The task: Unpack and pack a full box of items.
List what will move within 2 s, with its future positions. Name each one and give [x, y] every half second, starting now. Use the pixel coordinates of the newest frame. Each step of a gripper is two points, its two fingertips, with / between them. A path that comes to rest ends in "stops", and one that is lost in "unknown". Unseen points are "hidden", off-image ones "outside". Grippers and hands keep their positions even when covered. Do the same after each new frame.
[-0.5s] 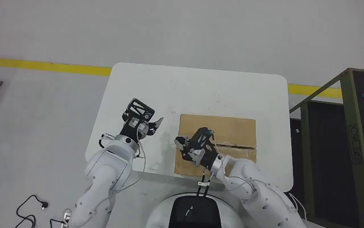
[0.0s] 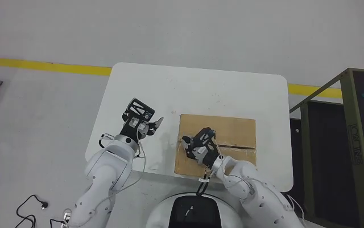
robot's left gripper: [131, 99]/[164, 120] [131, 99]/[164, 120] [131, 99]/[164, 120] [138, 100]/[173, 122] [133, 100]/[171, 122]
robot's right gripper: [180, 140]/[180, 140] [205, 139]/[205, 139] [233, 138]/[233, 138] [282, 124]/[282, 124] [288, 126]/[291, 126]

